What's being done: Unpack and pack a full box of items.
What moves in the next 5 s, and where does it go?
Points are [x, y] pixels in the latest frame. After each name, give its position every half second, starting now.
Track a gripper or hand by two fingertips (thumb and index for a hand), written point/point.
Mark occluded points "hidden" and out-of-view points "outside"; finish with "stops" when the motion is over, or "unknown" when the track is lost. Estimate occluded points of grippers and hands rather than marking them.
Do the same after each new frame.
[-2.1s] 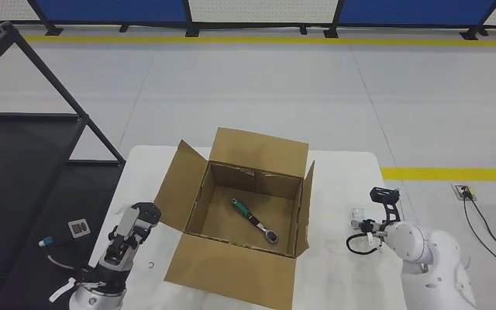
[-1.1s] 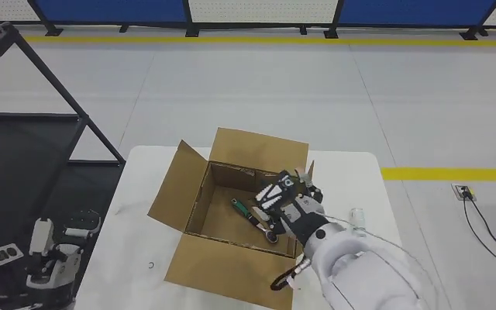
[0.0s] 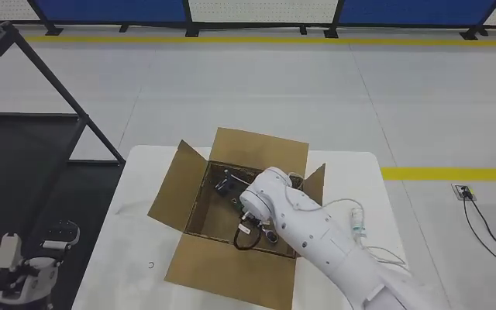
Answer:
green-handled ratchet wrench: [255, 221] [255, 221] [255, 221] [255, 221] [254, 216] [249, 203] [250, 194] [260, 175] [325, 171] [346, 210] [340, 221]
robot's left gripper: [67, 222]/[7, 237] [69, 221]/[9, 236] [67, 221]/[7, 235] [69, 220]/[8, 235] [68, 221]/[7, 237] [72, 219]/[14, 233] [82, 215]/[29, 227] [92, 212]/[44, 222] [111, 207]/[72, 213] [123, 204]/[90, 210] [120, 205]/[87, 210]
robot's right gripper: [240, 221]/[260, 200] [248, 223]/[262, 209] [248, 225]/[262, 211] [250, 227]/[262, 214] [253, 221]/[257, 218] [243, 203]/[246, 199] [247, 198]/[251, 194] [255, 181]/[260, 177] [318, 175]/[325, 173] [340, 211]/[346, 211] [335, 223]/[340, 224]

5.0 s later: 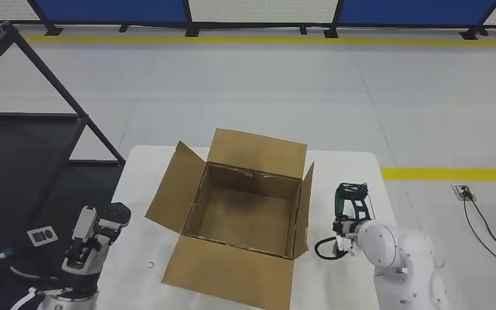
green-handled ratchet wrench: [340, 221] [340, 233] [336, 236] stops
robot's left gripper: [120, 205]/[87, 210] [124, 203]/[93, 207] [119, 205]/[87, 209] [119, 206]/[87, 211] [118, 206]/[85, 211] [119, 205]/[87, 209] [114, 206]/[80, 211] [102, 212]/[63, 218] [101, 214]/[61, 220] [123, 205]/[90, 210] [130, 205]/[101, 208]
robot's right gripper: [335, 223]/[340, 224] [336, 234]/[341, 234] [333, 237]/[338, 237] [327, 234]/[343, 235] [332, 213]/[332, 213] [316, 213]/[316, 213] [298, 201]/[298, 201] [288, 189]/[289, 189] [296, 184]/[297, 184] [321, 208]/[347, 207] [321, 213]/[362, 212]

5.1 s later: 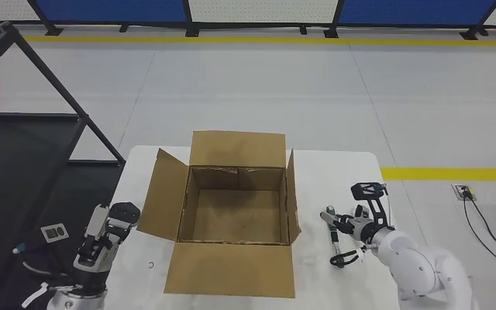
green-handled ratchet wrench: [336, 236] [336, 236] [336, 236] [336, 236] [336, 236] [337, 235] [347, 220] [342, 193] [272, 195] [228, 185] [238, 197]
robot's left gripper: [130, 205]/[101, 208] [124, 206]/[93, 208] [125, 206]/[94, 208] [125, 206]/[94, 208] [125, 206]/[94, 208] [125, 206]/[94, 208] [125, 206]/[94, 208] [115, 204]/[80, 208] [78, 211]/[27, 215] stops
robot's right gripper: [320, 214]/[360, 213] [327, 231]/[370, 224] [328, 238]/[352, 231] [327, 240]/[345, 235] [327, 239]/[345, 235] [331, 238]/[340, 237] [342, 224]/[344, 224] [344, 192]/[346, 192] [267, 195]/[269, 193] [233, 189]/[234, 188] [239, 199]/[240, 198]

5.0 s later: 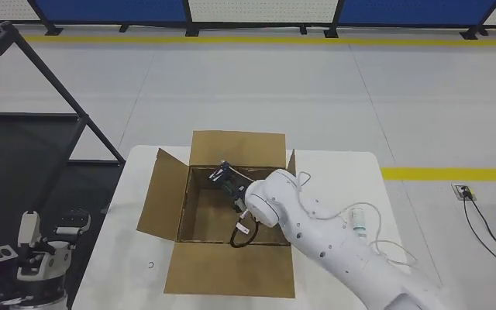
green-handled ratchet wrench: [238, 197] [243, 215] [245, 219] stops
small white bottle: [359, 226] [359, 226] [359, 226] [359, 226] [359, 226] [359, 226] [359, 226] [359, 226] [359, 224] [359, 214] [336, 205]
robot's right gripper: [239, 199]/[240, 198] [243, 215]/[244, 214] [240, 221]/[249, 210] [230, 208]/[240, 198] [231, 207]/[243, 195] [283, 187]/[315, 173] [344, 195]/[393, 194] [351, 219]/[377, 221] [346, 225]/[376, 227] [353, 222]/[362, 223] [330, 206]/[341, 201]

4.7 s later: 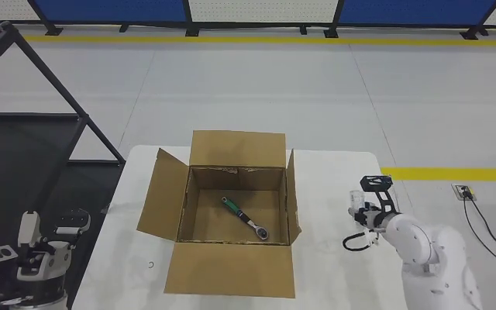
cardboard box: [229, 213] [229, 213] [229, 213] [232, 212] [237, 210] [241, 210] [245, 213] [248, 216] stops
green-handled ratchet wrench: [245, 219] [245, 219] [245, 219] [246, 218] [247, 217] [250, 216] [254, 216] stops
small white bottle: [359, 211] [311, 203] [265, 196] [251, 193] [251, 196] [252, 197] [254, 199] [256, 200] hidden [279, 197] [279, 197]
robot's right gripper: [351, 210]/[361, 210] [304, 204]/[316, 197] [257, 202]/[269, 191] [237, 196]/[246, 188] [244, 201]/[251, 194] [247, 204]/[254, 198] [243, 200]/[250, 192] [250, 207]/[262, 194] [250, 208]/[265, 192] [246, 213]/[273, 189] [256, 230]/[306, 194]

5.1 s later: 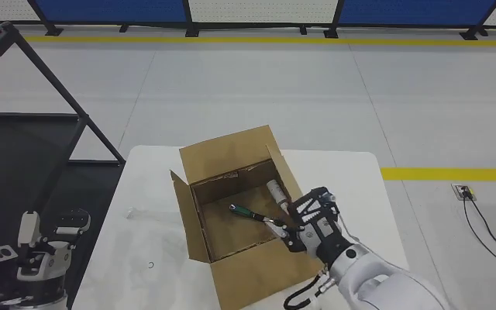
cardboard box: [248, 216] [248, 216] [248, 216] [248, 216] [246, 216] [243, 216] [238, 216] [233, 216] stops
green-handled ratchet wrench: [257, 216] [257, 216] [257, 216] [257, 216] [256, 217] [254, 218] [251, 220] stops
robot's left gripper: [78, 211]/[27, 215] [78, 211]/[27, 215] [78, 211]/[27, 215] [78, 211]/[27, 215] [78, 211]/[27, 215] [78, 211]/[27, 215] [78, 211]/[27, 215] [78, 211]/[27, 215] [78, 211]/[27, 215] [97, 208]/[58, 203] [153, 209]/[146, 196]
robot's right gripper: [264, 226]/[316, 193] [315, 185]/[351, 182] [316, 188]/[347, 189] [342, 176]/[334, 198] [327, 191]/[324, 212] [326, 212]/[315, 227] [313, 234]/[302, 241] [299, 249]/[286, 250] [315, 218]/[298, 225] [307, 213]/[290, 222] [279, 200]/[269, 215]

